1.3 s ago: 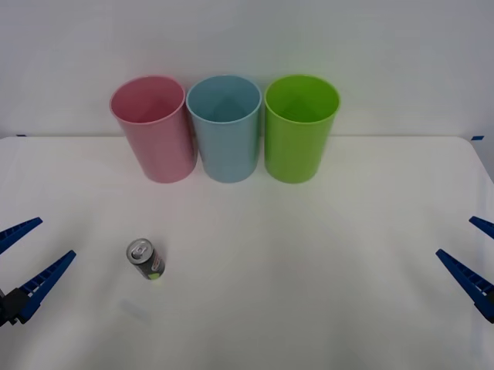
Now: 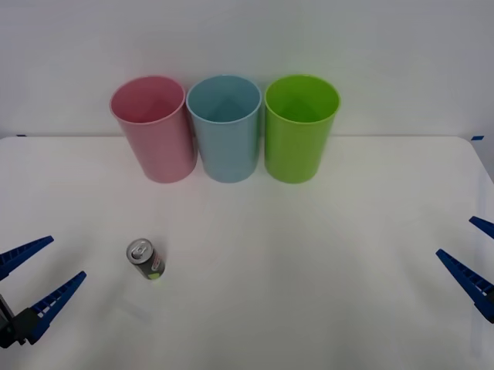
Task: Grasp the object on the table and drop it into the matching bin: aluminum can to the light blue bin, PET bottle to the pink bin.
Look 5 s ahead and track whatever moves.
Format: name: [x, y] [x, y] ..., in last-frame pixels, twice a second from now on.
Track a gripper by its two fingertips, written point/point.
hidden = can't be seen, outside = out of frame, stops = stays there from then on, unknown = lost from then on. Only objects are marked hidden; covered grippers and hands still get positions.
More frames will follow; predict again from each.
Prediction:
robot's left gripper: [81, 272]/[51, 240] [87, 294]/[56, 259] [89, 312]/[55, 276] [103, 311]/[68, 282] [117, 299]/[82, 273] [134, 286]/[101, 261] [148, 281]/[117, 256] [162, 278]/[130, 251] [170, 270]/[138, 244] [176, 266]/[144, 240] [173, 262]/[149, 243]

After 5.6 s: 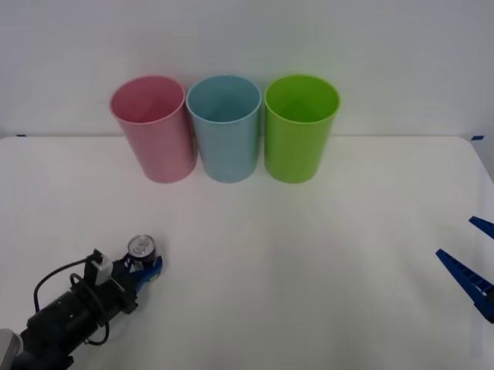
black aluminum soda can: [144, 257] [126, 262] [102, 257] [86, 222] [92, 176] [109, 127] [142, 88] [169, 59] [189, 44] [204, 33] [210, 36]
robot's left gripper: [159, 253]/[156, 251] [146, 257]/[144, 255] [121, 251]/[118, 250] [103, 218]/[100, 217] [104, 169]/[101, 168] [127, 120]/[124, 119] [159, 80]/[156, 80] [184, 54]/[181, 53] [203, 39]/[200, 39] [217, 28]/[213, 27] [221, 24]/[218, 24]

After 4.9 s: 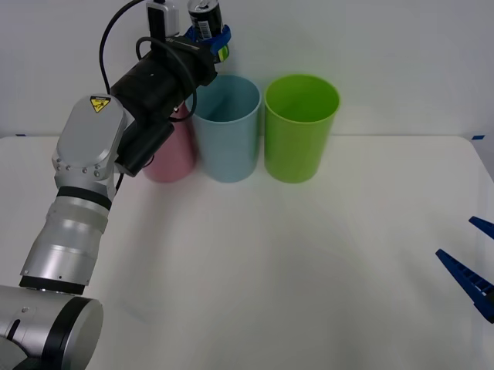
black aluminum soda can: [208, 28] [219, 92] [225, 130] hidden hidden hidden hidden hidden hidden hidden hidden
robot's left gripper: [221, 24]/[217, 24] [229, 26]/[216, 22] [247, 31]/[202, 19] [246, 36]/[203, 25] [220, 51]/[179, 41] [191, 78]/[153, 68] [159, 107]/[123, 92] [117, 152]/[83, 129] [80, 193]/[43, 164] [50, 214]/[14, 180] [23, 222]/outside

